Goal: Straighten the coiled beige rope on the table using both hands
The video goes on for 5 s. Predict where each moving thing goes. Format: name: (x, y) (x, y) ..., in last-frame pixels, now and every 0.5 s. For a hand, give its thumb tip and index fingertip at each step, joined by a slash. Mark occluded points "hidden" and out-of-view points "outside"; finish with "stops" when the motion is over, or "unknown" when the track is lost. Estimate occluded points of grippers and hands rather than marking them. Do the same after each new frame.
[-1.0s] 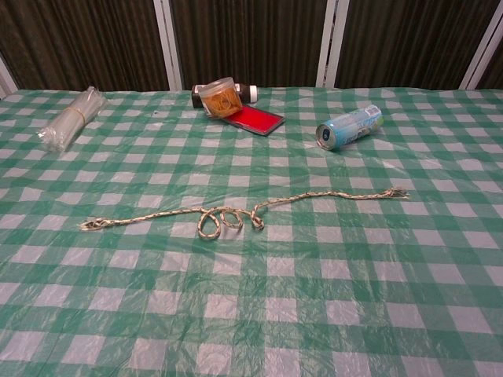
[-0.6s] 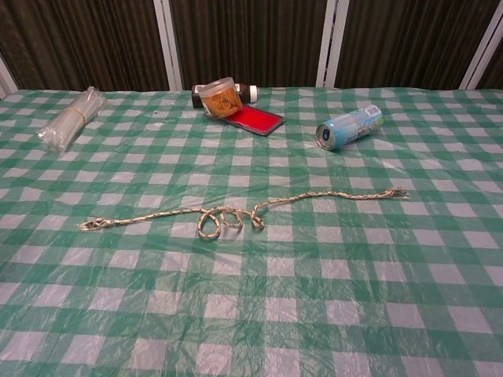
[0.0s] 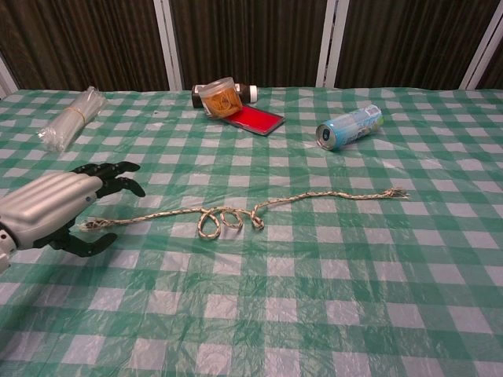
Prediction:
beige braided rope: (240, 212) (240, 212) (240, 213) (240, 212) (239, 212) (239, 212) (239, 212) (240, 210) (247, 201) (266, 183) (276, 184)
left robot hand: (116, 236)/(144, 195) (117, 229)/(127, 216) (112, 228)/(113, 224) (108, 226)/(109, 221) (103, 225)/(104, 220) (102, 224)/(103, 219) (105, 225)/(105, 221) (98, 220)/(99, 216) (64, 200)/(65, 195) (31, 191)/(32, 186) (32, 198)/(33, 194)
right robot hand: outside outside outside (470, 223)/(413, 159) (396, 209)/(370, 181) (371, 198)/(364, 189) (374, 197)/(370, 191) (384, 194)/(382, 189) (427, 171)/(426, 167) outside outside

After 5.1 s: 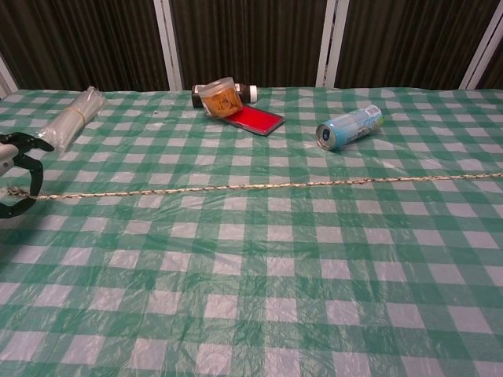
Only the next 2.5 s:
beige braided rope: (277, 185) (282, 205) (288, 200) stops
left robot hand: (33, 200)/(34, 195) (42, 209)/(45, 203) (46, 218)/(59, 202) (35, 212)/(51, 159) outside outside

